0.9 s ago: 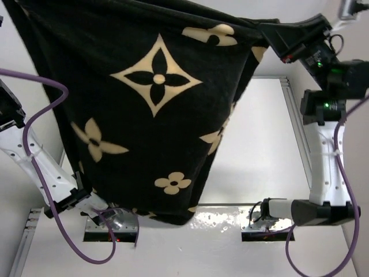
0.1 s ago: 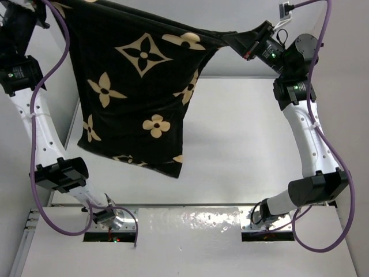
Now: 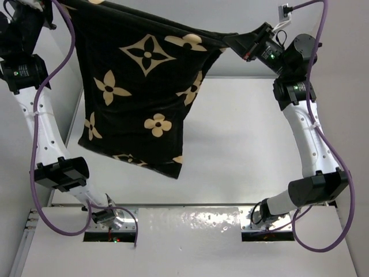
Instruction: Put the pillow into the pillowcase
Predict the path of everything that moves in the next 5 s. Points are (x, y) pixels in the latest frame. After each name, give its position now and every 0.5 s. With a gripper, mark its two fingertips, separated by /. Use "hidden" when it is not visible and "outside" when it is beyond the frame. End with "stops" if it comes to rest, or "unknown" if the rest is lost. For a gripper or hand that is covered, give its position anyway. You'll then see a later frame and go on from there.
black flower-patterned pillowcase with pillow: (141, 83) (155, 94) (181, 113) (188, 125) (187, 126) (187, 126) (190, 129) stops
robot's left gripper: outside outside (159, 32)/(160, 33) (194, 54)/(197, 56) (181, 50)/(196, 60) (116, 105)/(134, 108) (130, 120)/(136, 120) (121, 100)/(130, 102) (102, 97)/(118, 98) (101, 101)/(116, 103) (99, 107)/(115, 108)
robot's right gripper: (226, 38)/(226, 38) (236, 54)/(236, 54) (265, 79)/(265, 79) (276, 102)/(282, 107) (252, 97)/(257, 98) (236, 95)/(250, 101) (249, 119)/(249, 119) (267, 135)/(270, 138) (256, 105)/(258, 106) (243, 98)/(244, 98) (239, 80)/(248, 91)

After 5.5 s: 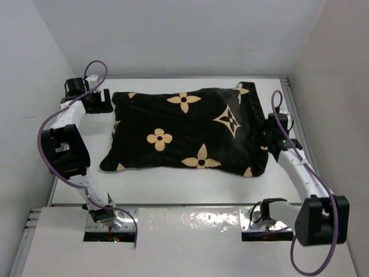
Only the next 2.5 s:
robot's left gripper: (98, 109)/(113, 109) (98, 113)/(114, 113) (94, 116)/(110, 115) (89, 114)/(104, 113) (68, 110)/(87, 109) (69, 119)/(89, 118)
robot's right gripper: (253, 136)/(254, 137) (251, 158)/(259, 161) (278, 169)/(279, 172) (284, 151)/(293, 170) (280, 130)/(295, 146) (273, 133)/(288, 147)

